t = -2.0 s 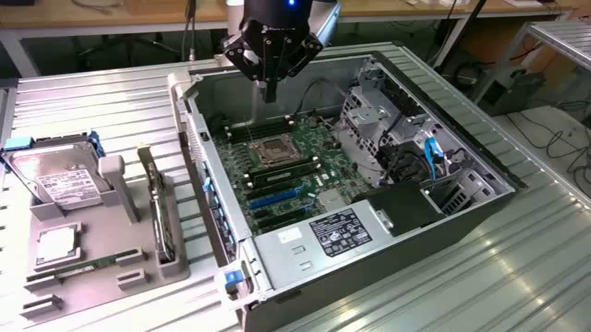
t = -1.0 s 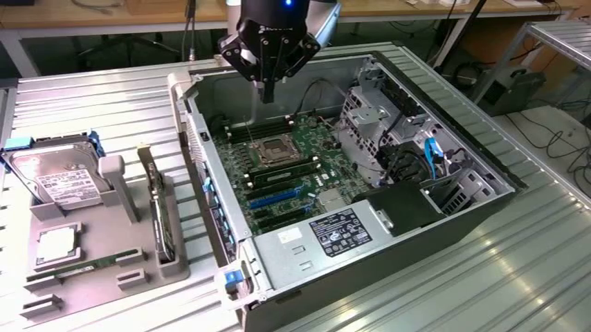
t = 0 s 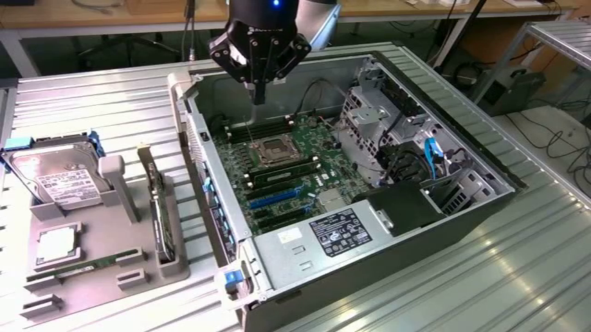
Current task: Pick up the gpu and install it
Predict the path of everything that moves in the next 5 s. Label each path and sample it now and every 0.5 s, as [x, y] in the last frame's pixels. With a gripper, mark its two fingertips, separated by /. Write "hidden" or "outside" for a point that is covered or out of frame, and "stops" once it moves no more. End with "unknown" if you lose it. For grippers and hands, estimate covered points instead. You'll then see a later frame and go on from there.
gripper: [258, 100]/[257, 100] [255, 101]/[254, 101] [252, 101]/[252, 101] [251, 101]/[250, 101] [250, 102]/[249, 102] [249, 102]/[248, 102] [248, 102]/[247, 102] [247, 102]/[246, 102] [238, 104]/[237, 104] stops

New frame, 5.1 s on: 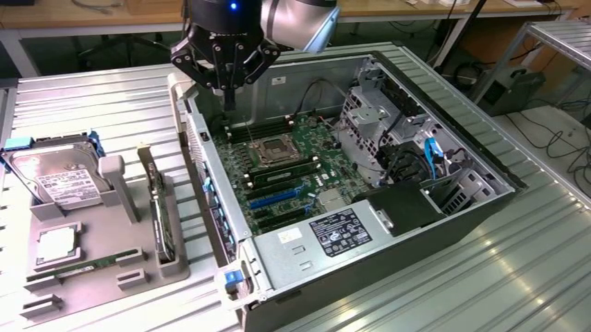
gripper: [229, 106]/[229, 106] [222, 108]/[222, 108] [222, 108]/[221, 108] [220, 108]/[220, 108] [219, 108]/[219, 108] [219, 108]/[218, 108] stops

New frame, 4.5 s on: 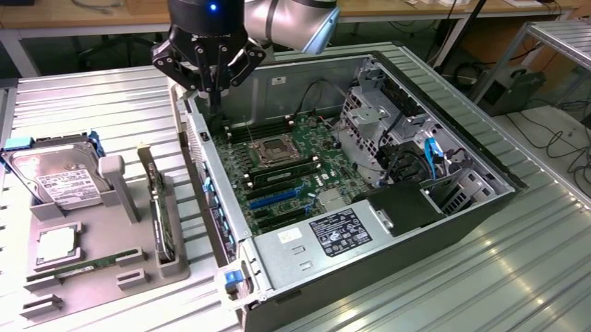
gripper: [215, 109]/[215, 109] [214, 109]/[214, 109] [213, 109]/[213, 109] [212, 109]/[212, 109] [211, 110]/[210, 110] [208, 110]/[207, 110] [204, 111]/[204, 111] [201, 111]/[201, 111] [197, 112]/[197, 112] [194, 113]/[193, 113] [190, 114]/[190, 114]

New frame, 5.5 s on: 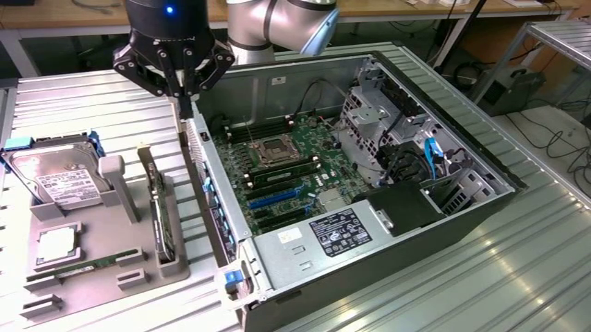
gripper: [187, 114]/[186, 114] [181, 115]/[180, 115] [176, 116]/[175, 116] [171, 117]/[171, 117] [171, 117]/[170, 117] [171, 118]/[171, 118] [172, 120]/[171, 120] [172, 122]/[172, 122] stops

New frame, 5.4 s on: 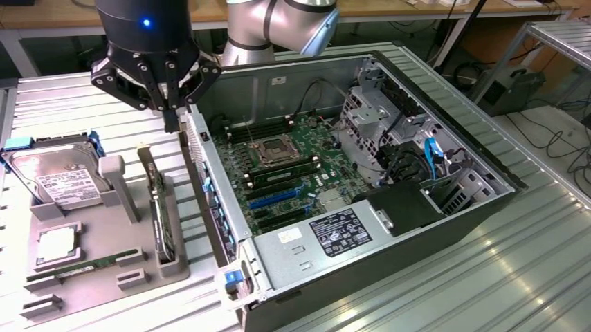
gripper: [174, 128]/[173, 128] [177, 138]/[177, 138] [180, 146]/[179, 146] [180, 149]/[180, 149] [181, 150]/[180, 151] [181, 152]/[181, 152] [182, 154]/[181, 154] [182, 155]/[182, 155] [183, 157]/[182, 157] stops

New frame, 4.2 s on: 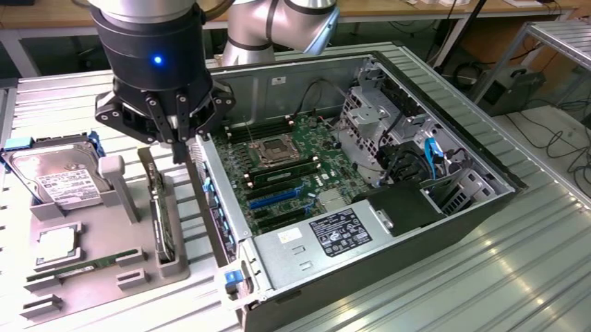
gripper: [183, 158]/[183, 158] [184, 159]/[183, 159] [184, 161]/[184, 161] [184, 162]/[184, 162] [185, 163]/[184, 163] [185, 165]/[185, 165] [186, 166]/[185, 166] [186, 167]/[186, 168] [187, 169]/[186, 169] stops

